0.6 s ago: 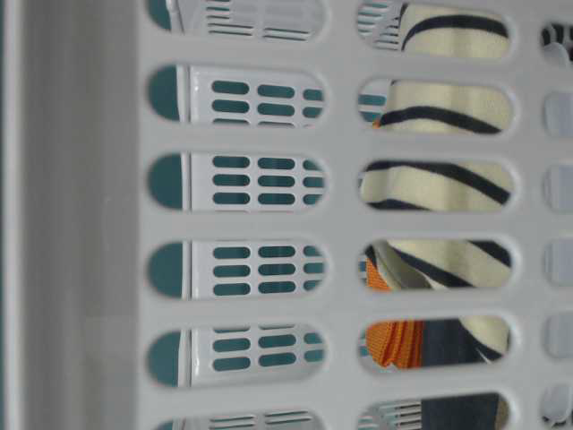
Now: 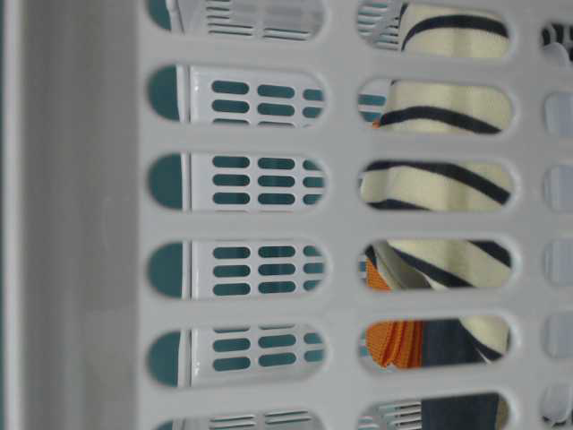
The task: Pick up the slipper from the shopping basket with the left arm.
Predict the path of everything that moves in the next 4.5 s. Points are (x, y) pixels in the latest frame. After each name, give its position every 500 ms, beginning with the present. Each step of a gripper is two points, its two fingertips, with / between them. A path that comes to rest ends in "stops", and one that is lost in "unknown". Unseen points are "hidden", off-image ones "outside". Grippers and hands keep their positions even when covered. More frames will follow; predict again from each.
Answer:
cream and navy striped slipper: (452, 219) (452, 219) (453, 220) (456, 221) (418, 219) (256, 219) (94, 219) (59, 228) (104, 241) (139, 251)
robot gripper: outside outside (332, 201)/(326, 224) (472, 196)/(463, 224) (458, 199)/(453, 222) outside outside outside outside (121, 224)/(116, 246)

